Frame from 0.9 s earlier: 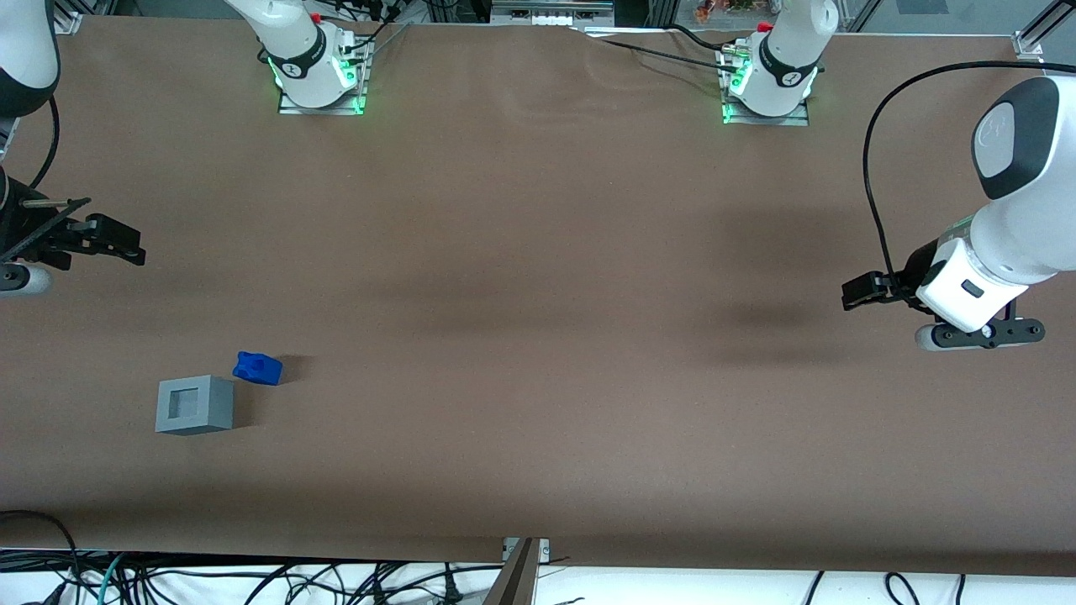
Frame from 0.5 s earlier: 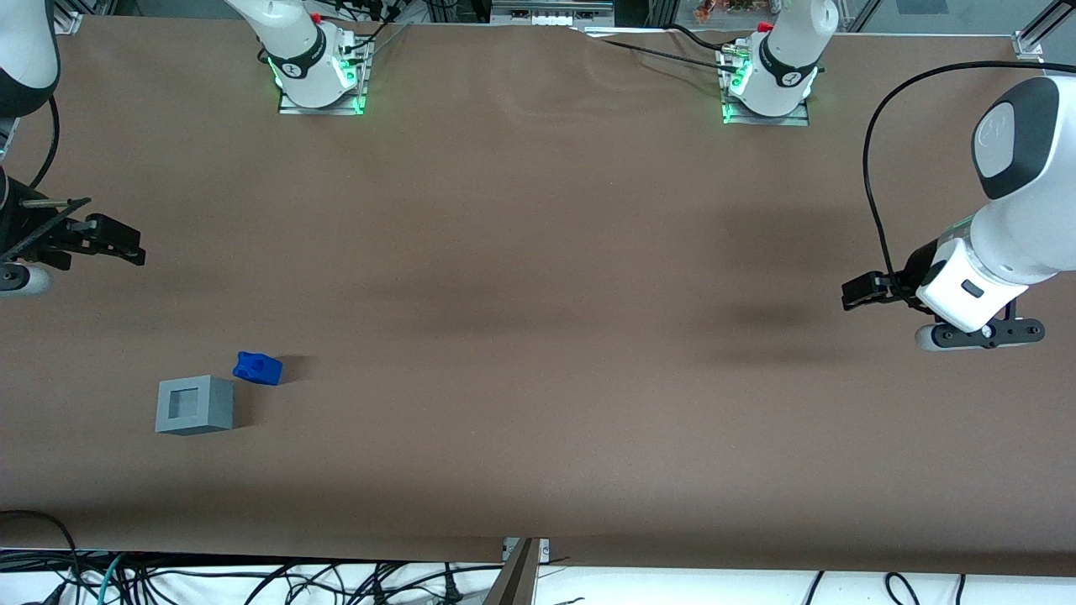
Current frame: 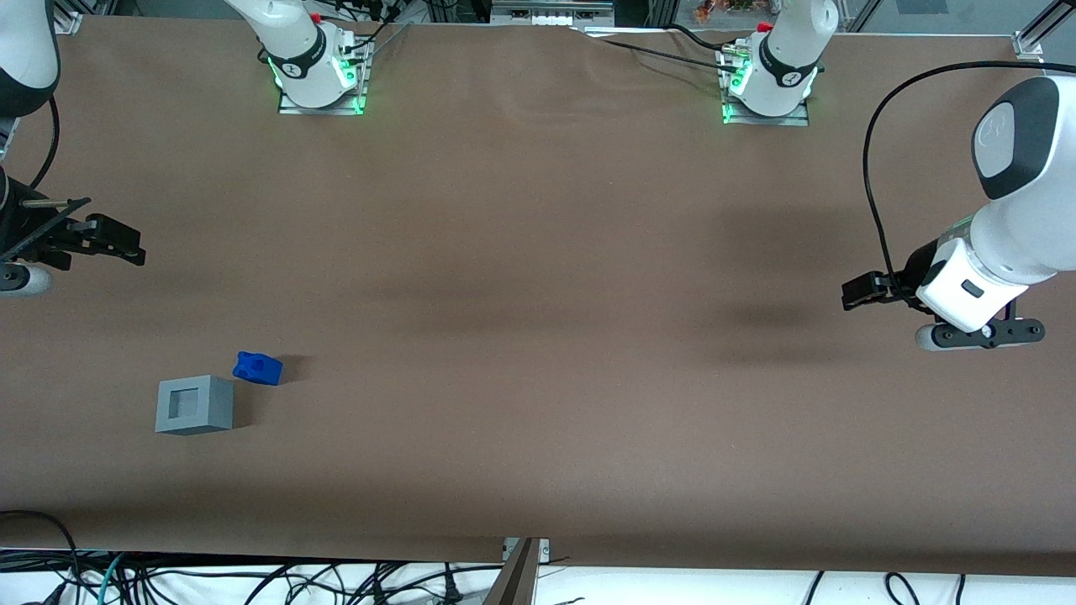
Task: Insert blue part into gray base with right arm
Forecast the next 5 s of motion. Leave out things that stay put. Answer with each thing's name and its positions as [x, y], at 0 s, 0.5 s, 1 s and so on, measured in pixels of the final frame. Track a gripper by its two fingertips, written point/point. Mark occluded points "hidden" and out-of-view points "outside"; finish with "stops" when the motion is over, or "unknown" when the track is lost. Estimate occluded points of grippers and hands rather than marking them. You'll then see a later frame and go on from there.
blue plastic part: [257, 368] [257, 368] [257, 368] [257, 368] [257, 368] [257, 368] [257, 368] [257, 368] [255, 368] [233, 371] [210, 374]
left gripper: [145, 252]/[143, 264] [145, 252]/[143, 264] [145, 252]/[143, 264] [162, 269]/[160, 282] [203, 311]/[201, 326] [243, 351]/[241, 367] [268, 361]/[266, 378] [277, 360]/[275, 377] [277, 360]/[275, 375] [249, 360]/[247, 375] [222, 360]/[219, 375]

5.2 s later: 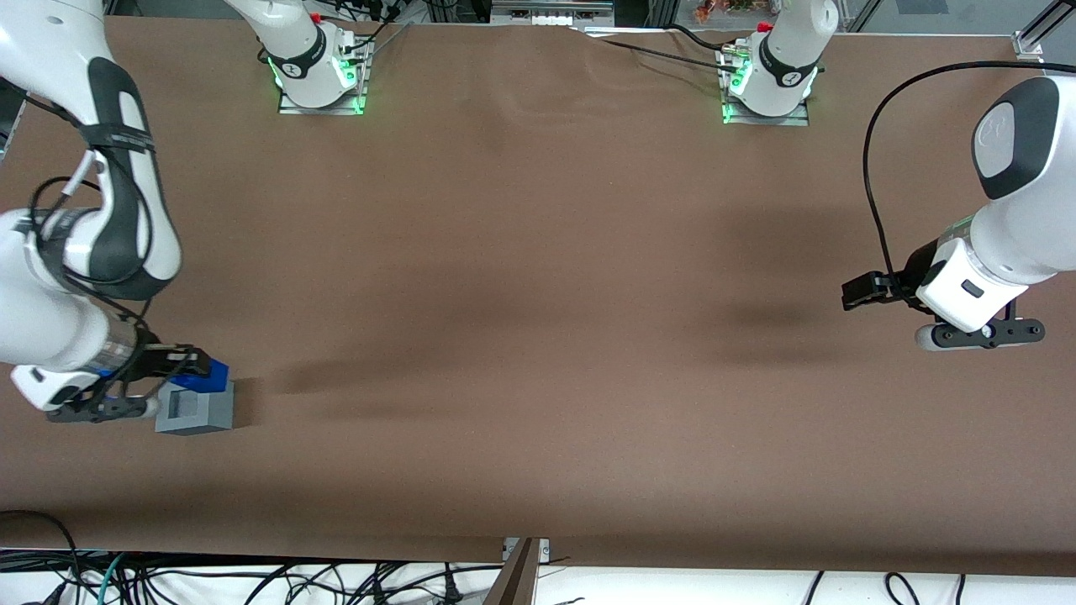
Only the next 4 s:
blue plastic part: [202, 375] [178, 388] [170, 397] stops
left gripper: [212, 360]/[209, 375] [187, 370]/[185, 385] [178, 379]/[176, 394] [181, 382]/[179, 397] [175, 379]/[174, 394] [160, 373]/[158, 387] [144, 328]/[142, 341] [118, 286]/[116, 299] [131, 255]/[129, 268]

